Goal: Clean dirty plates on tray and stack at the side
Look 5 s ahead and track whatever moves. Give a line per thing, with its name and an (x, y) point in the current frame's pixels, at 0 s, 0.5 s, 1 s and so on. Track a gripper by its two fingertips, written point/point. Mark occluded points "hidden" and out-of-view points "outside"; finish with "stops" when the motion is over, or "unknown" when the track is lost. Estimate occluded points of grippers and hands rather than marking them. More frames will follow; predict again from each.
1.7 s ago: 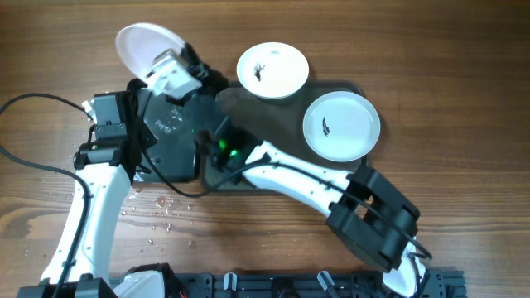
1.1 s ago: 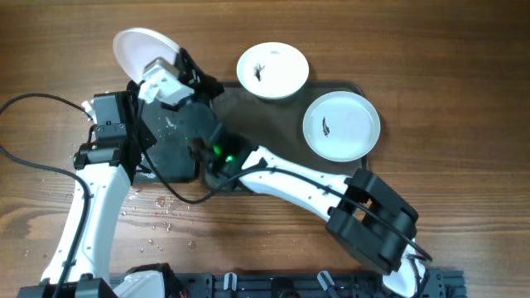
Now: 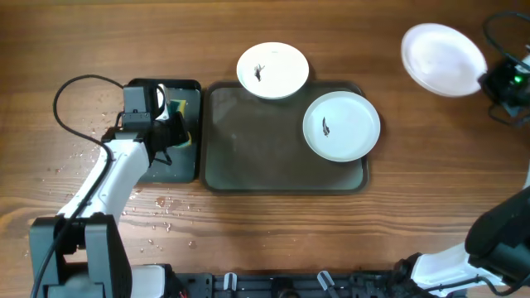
pinkish white plate: (444, 60) (431, 86) (419, 112) (418, 116) (416, 119) stops
cream white plate: (272, 70) (272, 70) (272, 70) (272, 70) (272, 70) (272, 76) (269, 89) (267, 102) (258, 134) (255, 145) (256, 145)
yellow-green sponge: (180, 123) (183, 125) (186, 126) (179, 121) (172, 117) (168, 114) stops
robot's left gripper: (178, 128)/(178, 128) (183, 130)/(183, 129) (187, 131)/(187, 131) (190, 133)/(191, 133) (171, 120)/(171, 120) (165, 123)/(165, 123) stops
robot's right gripper: (486, 79)/(486, 79) (490, 109)/(490, 109) (455, 127)/(455, 127) (450, 119)/(461, 133) (405, 68)/(430, 80) (303, 65)/(326, 63) (306, 73)/(314, 73) (306, 90)/(306, 90) (290, 130)/(291, 130) (289, 131)/(300, 129) (291, 139)/(292, 139)

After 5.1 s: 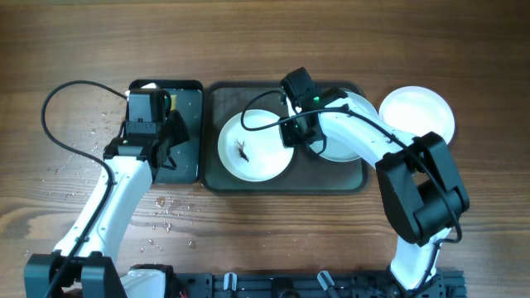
yellow-green sponge: (169, 114) (183, 113) (206, 120) (235, 138) (241, 141) (258, 142) (253, 134) (237, 133) (233, 129) (202, 124) (164, 135)
robot's left gripper: (171, 125)/(171, 125) (172, 124)/(172, 124) (218, 125)/(218, 125) (236, 141)/(237, 141) (245, 143)/(245, 143) (265, 143)/(265, 143) (255, 123)/(255, 123) (237, 140)/(237, 140) (251, 155)/(251, 155) (181, 121)/(181, 121) (160, 137)/(160, 137)

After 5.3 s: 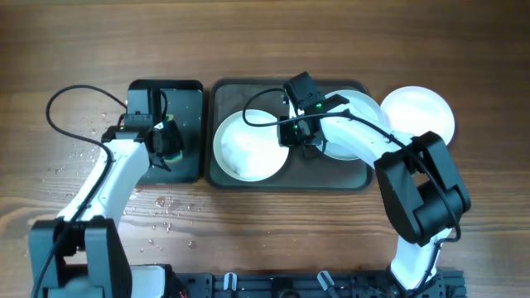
yellow-green sponge: (171, 140) (175, 149) (169, 138) (161, 119) (157, 109) (170, 123) (174, 126) (203, 113) (239, 135) (246, 143) (254, 134)
robot's left gripper: (167, 144)/(168, 143) (161, 149)/(186, 140) (173, 148)/(173, 148) (155, 117)/(155, 117) (155, 118)/(155, 118) (167, 126)/(168, 126) (172, 126)/(172, 126) (208, 113)/(208, 113) (239, 139)/(239, 139) (261, 146)/(261, 146) (250, 141)/(250, 141)

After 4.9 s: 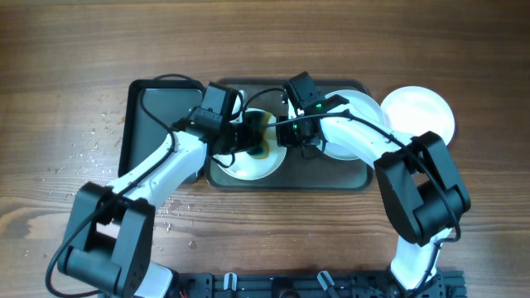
cream white plate: (248, 144) (249, 144) (249, 143) (249, 143) (249, 143) (257, 116) (243, 73) (193, 69) (169, 68) (183, 71) (196, 74)
yellow-green sponge: (259, 135) (234, 132) (208, 128) (183, 127) (157, 136) (157, 136) (153, 135) stops
robot's left gripper: (260, 138)/(260, 138) (239, 147)/(239, 147) (266, 144)/(266, 144) (165, 130)/(165, 130) (152, 138)/(152, 138) (152, 138)/(152, 138) (148, 138)/(148, 138) stops
robot's right gripper: (283, 140)/(283, 140) (283, 140)/(283, 140) (283, 140)/(283, 140) (282, 140)/(283, 140) (283, 139)/(283, 139) (294, 111)/(294, 111) (281, 71)/(282, 71) (215, 68)/(216, 68) (188, 42)/(188, 42) (172, 18)/(172, 18) (186, 23)/(186, 22)

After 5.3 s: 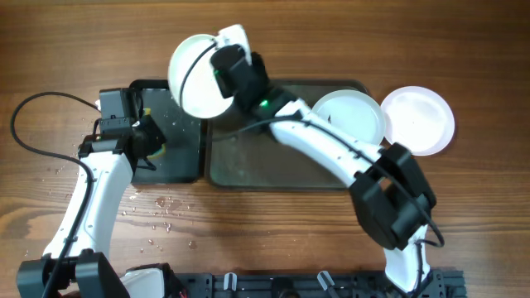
cream white plate: (204, 76) (298, 84) (393, 93) (426, 104) (420, 117) stops
robot's left gripper: (146, 136)/(146, 136) (146, 136)/(146, 136) (146, 136)/(146, 136) (146, 136)/(146, 136) (146, 136)/(147, 136) (140, 139)/(141, 139) (135, 141)/(136, 141) stops
robot's right gripper: (233, 57)/(233, 56) (349, 43)/(349, 43) (470, 103)/(470, 104) (456, 120)/(469, 133) (380, 105)/(402, 117) (239, 159)/(258, 144) (206, 174)/(214, 163) (206, 191)/(213, 180) (209, 192)/(212, 186) stops

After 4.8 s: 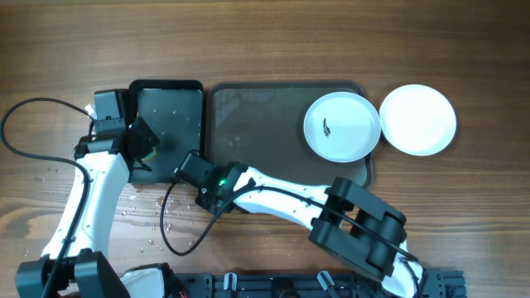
pale blue plate: (342, 127) (340, 128) (339, 130) (339, 131) (338, 131) (338, 131) (320, 133) (292, 137) (286, 138) stops
robot's right gripper: (211, 194)/(213, 191) (208, 194)/(210, 191) (201, 200)/(207, 189) (334, 109)/(354, 106) (377, 121)/(389, 123) (376, 129)/(382, 129) (359, 135)/(359, 135) (327, 144)/(329, 145) (317, 125)/(331, 129) (321, 126)/(328, 128) (319, 132)/(324, 134)

